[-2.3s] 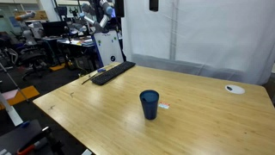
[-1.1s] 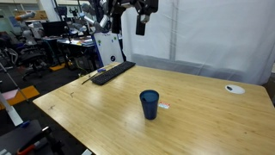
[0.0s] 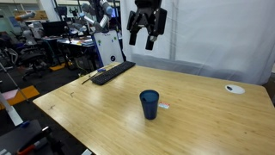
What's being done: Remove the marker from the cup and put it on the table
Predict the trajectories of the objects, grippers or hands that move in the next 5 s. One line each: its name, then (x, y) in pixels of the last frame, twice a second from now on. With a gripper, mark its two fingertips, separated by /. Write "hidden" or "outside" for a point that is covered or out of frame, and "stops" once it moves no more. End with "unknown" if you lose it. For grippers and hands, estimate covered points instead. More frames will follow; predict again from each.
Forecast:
gripper: (150, 50)/(133, 46) (149, 54)/(133, 49) (150, 70)/(136, 63) (158, 78)/(145, 69) (155, 81)/(146, 73) (153, 89)/(145, 82) (152, 91)/(146, 84) (153, 98)/(146, 90) (150, 100)/(147, 95) (149, 102)/(145, 97) (146, 106)/(142, 100)

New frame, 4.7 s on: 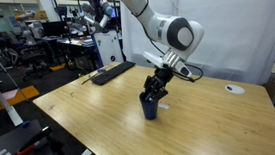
black and white marker: (149, 106) (149, 107) (150, 102) (152, 96) (151, 81) (149, 71) (142, 80) (142, 86) (140, 94) (138, 100) (139, 104)
gripper: (147, 105)/(143, 100) (145, 106)/(142, 100) (144, 104)/(142, 101) (147, 93)/(145, 91) (146, 75)/(145, 73) (142, 63)/(141, 62) (138, 79)/(136, 77) (138, 86)/(136, 84) (135, 95)/(133, 93) (134, 99)/(131, 96) (138, 95)/(129, 88)

